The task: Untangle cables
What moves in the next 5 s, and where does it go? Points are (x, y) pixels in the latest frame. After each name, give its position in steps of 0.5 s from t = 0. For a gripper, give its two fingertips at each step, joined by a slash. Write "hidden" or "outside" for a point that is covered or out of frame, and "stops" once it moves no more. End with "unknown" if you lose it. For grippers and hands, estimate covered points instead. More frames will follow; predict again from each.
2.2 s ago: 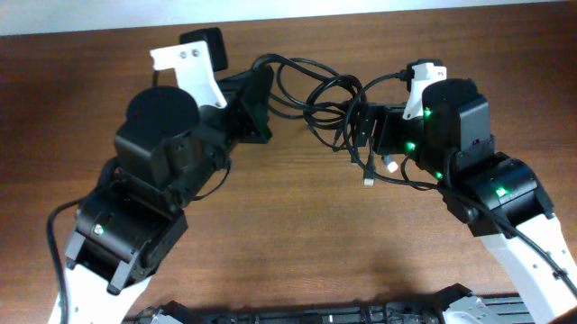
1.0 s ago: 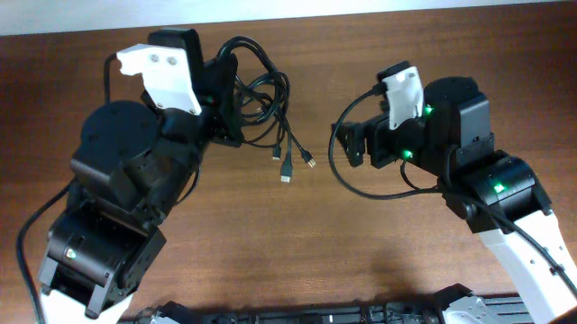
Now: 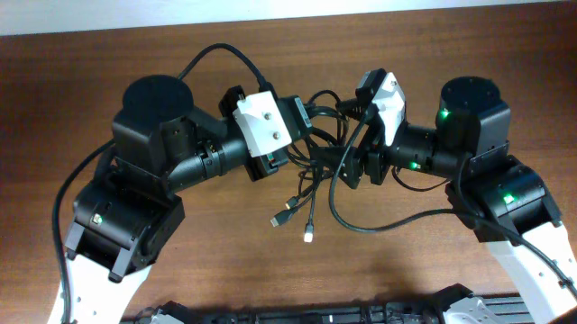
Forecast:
black cable 1: (316, 149) (316, 148) (317, 148) (322, 151) (326, 153) (326, 154) (326, 147) (331, 136) (339, 125) (347, 114) (330, 99)
black cable 2: (314, 157) (314, 156) (315, 155) (320, 158) (323, 159) (323, 161) (321, 157) (327, 145) (337, 132) (348, 119) (329, 105)
black cable 3: (310, 153) (311, 151) (312, 151) (315, 153) (318, 155) (318, 156) (317, 152) (323, 140) (333, 127) (343, 113) (324, 101)
robot's left gripper: (315, 110)/(315, 111) (308, 103)/(308, 104) (320, 117)/(320, 117) (318, 118)/(318, 118) (321, 113)/(321, 113) (316, 102)/(325, 134) (320, 116)/(320, 117) (320, 107)/(321, 107) (337, 108)/(338, 109) (319, 93)/(319, 94) (277, 64)/(277, 65)
robot's right gripper: (311, 150)/(335, 109) (314, 142)/(340, 105) (318, 130)/(348, 99) (326, 122)/(330, 117) (323, 122)/(323, 122) (318, 125)/(319, 125) (318, 129)/(318, 129) (313, 143)/(343, 103) (345, 103)/(395, 84) (359, 106)/(411, 92) (359, 109)/(412, 97)

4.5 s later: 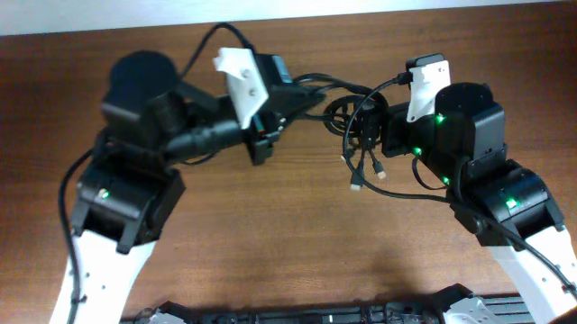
black cable 1: (347, 114) (330, 99) (318, 89) (307, 84) (282, 83) (254, 94) (238, 116) (242, 150) (241, 159) stops
black cable 2: (348, 119) (329, 105) (315, 95) (303, 92) (282, 94) (260, 97) (248, 112) (250, 151) (248, 161) stops
black cable 3: (343, 113) (324, 101) (310, 91) (298, 88) (276, 89) (255, 90) (244, 104) (239, 148) (235, 160) stops
robot's left gripper: (319, 93)/(319, 94) (277, 64)/(277, 65) (250, 42)/(250, 43) (234, 21)/(235, 21) outside outside (198, 19)/(204, 20) (240, 61)/(262, 64) (225, 86)/(271, 87) (155, 118)/(205, 112) (134, 127)/(186, 127)
robot's right gripper: (359, 106)/(411, 92) (359, 109)/(412, 97) (359, 110)/(412, 97) (364, 116)/(417, 105) (386, 131)/(441, 123) (387, 131)/(442, 123) (386, 126)/(443, 116) (396, 127)/(455, 115) (390, 135)/(447, 123) (322, 129)/(364, 127) (272, 143)/(303, 153)

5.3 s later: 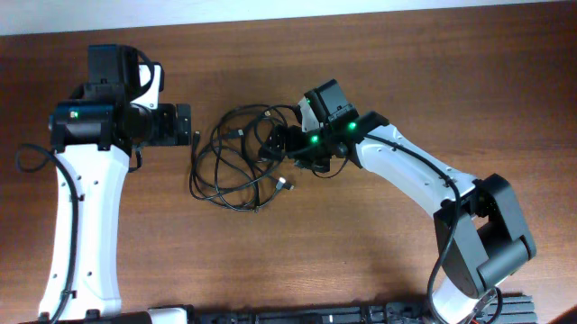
black cable 1: (240, 159) (240, 159) (240, 157) (242, 153) (276, 141) (330, 123) (368, 79) (415, 99) (514, 157) (532, 221) (546, 239)
black cable 2: (247, 162) (247, 162) (246, 162) (244, 161) (266, 162) (304, 164) (338, 167) (333, 169) stops
black cable 3: (234, 160) (234, 160) (234, 160) (232, 160) (243, 160) (261, 162) (264, 163) (266, 165) (262, 154) stops
robot's right gripper: (260, 153)/(293, 161) (254, 153)/(289, 163) (257, 154)/(272, 159) (252, 161)/(252, 161) (280, 111)/(280, 111) (360, 53)/(360, 53) outside outside outside outside outside

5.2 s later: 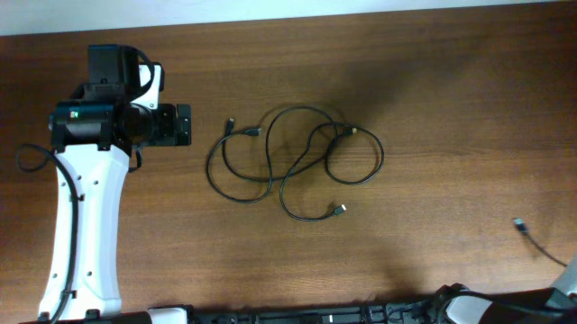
black cable 1: (546, 248) (509, 260) (518, 258) (531, 253) (544, 248) (545, 251) (546, 255) stops
black cable 2: (331, 169) (331, 169) (331, 169) (331, 169) (331, 169) (331, 169) (331, 169) (331, 169) (331, 169) (331, 171) (286, 117)
black cable 3: (262, 154) (262, 154) (262, 154) (262, 154) (262, 154) (262, 154) (262, 154) (262, 154) (262, 154) (261, 155) (251, 150)
robot's right gripper: outside outside outside outside outside (537, 140)/(556, 181) (385, 115)/(419, 126) (301, 150)/(335, 150) (273, 154)/(310, 157) (296, 158)/(299, 159) (282, 101)/(282, 101)

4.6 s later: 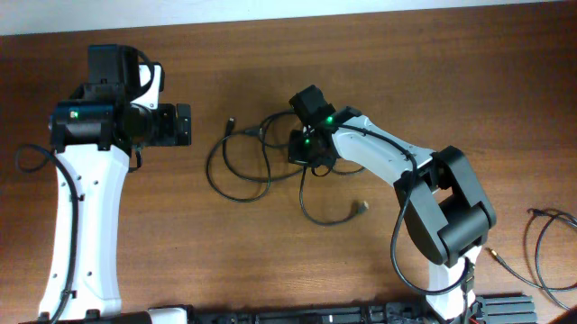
black cable 2: (331, 171) (275, 103) (286, 77) (292, 69) (315, 88) (330, 101) (353, 108) (378, 108) (421, 61) (407, 53) (323, 48)
black cable 3: (261, 156) (249, 148) (268, 119) (273, 109) (287, 131) (293, 133) (304, 137) (321, 138) (376, 100) (382, 86) (336, 83)
robot's left gripper: (134, 127)/(186, 127) (134, 126)/(186, 127) (134, 126)/(186, 127) (134, 126)/(186, 127) (134, 126)/(186, 127) (134, 126)/(186, 127) (134, 126)/(186, 127) (134, 126)/(186, 127) (134, 127)/(186, 127) (134, 127)/(186, 127) (125, 114)/(179, 116)
robot's right gripper: (297, 158)/(297, 158) (280, 68)/(280, 68) (318, 30)/(318, 30) outside (315, 37)/(315, 37) (350, 15)/(350, 14) (463, 19)/(463, 18) (496, 38)/(496, 37) outside outside outside

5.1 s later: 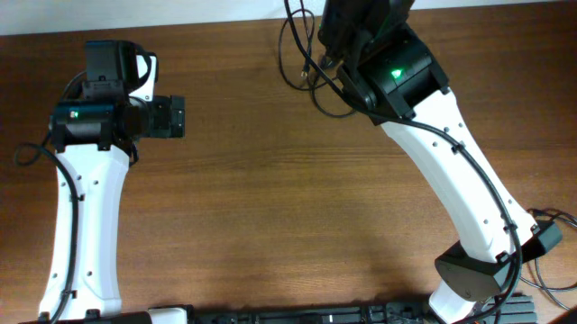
black cable 2: (304, 47) (320, 47) (354, 45) (373, 42) (371, 40) (370, 40) (414, 46) (435, 53) (436, 56) stops
black cable 3: (325, 83) (330, 83) (337, 84) (341, 85) (341, 85) (343, 87) (332, 114) (333, 131) (343, 134) (353, 137) (352, 142)
robot's left gripper: (122, 114)/(176, 116) (189, 95)/(232, 100) (297, 63)/(327, 85) (323, 76)/(347, 105) (331, 81)/(345, 114) (340, 93)/(341, 93) (326, 128)/(326, 129) (312, 113)/(331, 146) (316, 117)/(322, 157) (350, 122)/(350, 162) (356, 157)/(356, 157)
robot's right gripper: outside outside outside outside outside outside outside (530, 0)/(530, 0) (534, 2)/(534, 2) stops

